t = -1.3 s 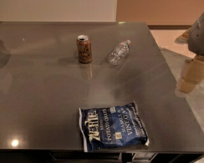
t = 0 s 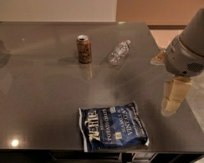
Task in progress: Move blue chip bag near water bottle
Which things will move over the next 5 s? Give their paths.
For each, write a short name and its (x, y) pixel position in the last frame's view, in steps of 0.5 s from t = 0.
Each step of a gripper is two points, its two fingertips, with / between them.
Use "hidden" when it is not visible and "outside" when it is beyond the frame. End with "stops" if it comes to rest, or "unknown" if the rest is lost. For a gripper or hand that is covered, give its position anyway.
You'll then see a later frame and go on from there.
blue chip bag: (112, 127) (112, 127) (112, 127) (112, 129) (113, 134) (114, 131) (116, 114) (118, 95) (123, 74) (129, 57) (133, 51)
robot gripper: (151, 62)/(167, 114) (140, 74)/(158, 127) (128, 85)/(149, 140) (120, 96)/(140, 148) (118, 105)/(134, 147) (118, 109)/(129, 140) (120, 100)/(128, 121) (123, 87)/(127, 100) (127, 68)/(131, 78) (134, 53)/(135, 62) (138, 48)/(139, 57)

